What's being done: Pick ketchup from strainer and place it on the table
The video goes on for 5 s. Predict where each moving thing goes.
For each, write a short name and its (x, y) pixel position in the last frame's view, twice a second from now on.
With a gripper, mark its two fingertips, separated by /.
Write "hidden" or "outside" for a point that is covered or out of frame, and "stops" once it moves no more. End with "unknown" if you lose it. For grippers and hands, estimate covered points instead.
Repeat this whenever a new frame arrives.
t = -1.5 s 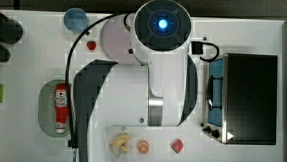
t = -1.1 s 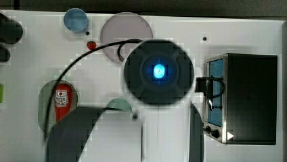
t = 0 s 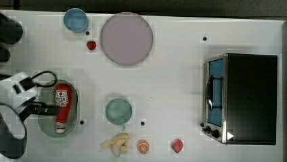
red ketchup bottle: (62, 107) (62, 107) (62, 107) hidden hidden hidden (48, 104) (48, 95) (119, 74) (174, 83) (161, 90)
black robot gripper: (60, 109)/(50, 110) (66, 106)/(52, 108) (70, 104)/(54, 106) (70, 104)/(55, 105) (69, 104)/(55, 104) (67, 104)/(54, 103) (57, 102)/(44, 102) (57, 87)/(40, 88) (128, 67)/(112, 64) (186, 80)/(170, 73) (171, 87)/(157, 81)

